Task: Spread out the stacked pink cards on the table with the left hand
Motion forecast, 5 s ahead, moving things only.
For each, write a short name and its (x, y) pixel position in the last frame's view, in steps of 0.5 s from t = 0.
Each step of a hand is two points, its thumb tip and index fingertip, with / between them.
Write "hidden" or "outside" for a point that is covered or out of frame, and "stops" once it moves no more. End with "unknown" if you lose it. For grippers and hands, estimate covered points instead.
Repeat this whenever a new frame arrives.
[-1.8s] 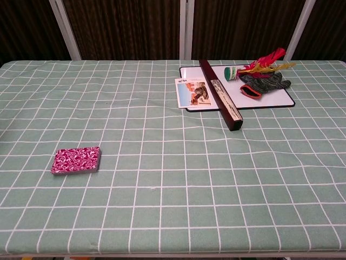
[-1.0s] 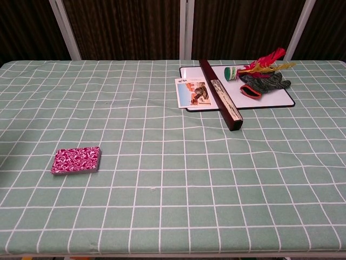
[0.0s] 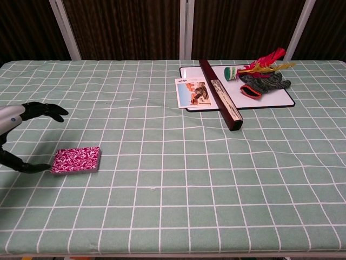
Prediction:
pink patterned card packet: (76, 159) (76, 159) (76, 159) (76, 159) (76, 159) (76, 159) (74, 155) (64, 136) (49, 118) (47, 118) (50, 122)
silver and black robot hand: (50, 166)/(68, 113) (66, 176)/(85, 124) (71, 179)/(89, 128) (73, 178)/(90, 131) (75, 176)/(91, 131) (76, 174)/(91, 131) (74, 170)/(88, 128) (66, 150)/(77, 110) (52, 131)/(59, 94) (45, 125)/(50, 92) (53, 132)/(61, 95)

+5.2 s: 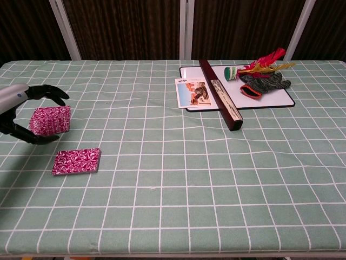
pink patterned card packet: (77, 161) (77, 161) (77, 161) (77, 161) (77, 161) (77, 161) (77, 160) (75, 157) (75, 146) (85, 122) (98, 116)
silver and black robot hand: (59, 137)/(69, 97) (74, 165)/(90, 122) (77, 177)/(92, 132) (77, 180)/(91, 137) (79, 178)/(92, 135) (79, 175)/(92, 134) (79, 174)/(91, 133) (78, 171)/(89, 132) (79, 159)/(89, 122) (89, 134)/(99, 100) (102, 128)/(112, 95)

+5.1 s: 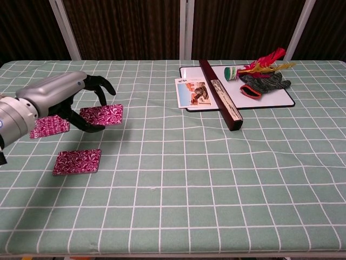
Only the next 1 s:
pink patterned card packet: (101, 116) (107, 124) (110, 129)
silver and black robot hand: (105, 127)/(115, 94) (104, 125)/(115, 83) (83, 121)/(93, 73)

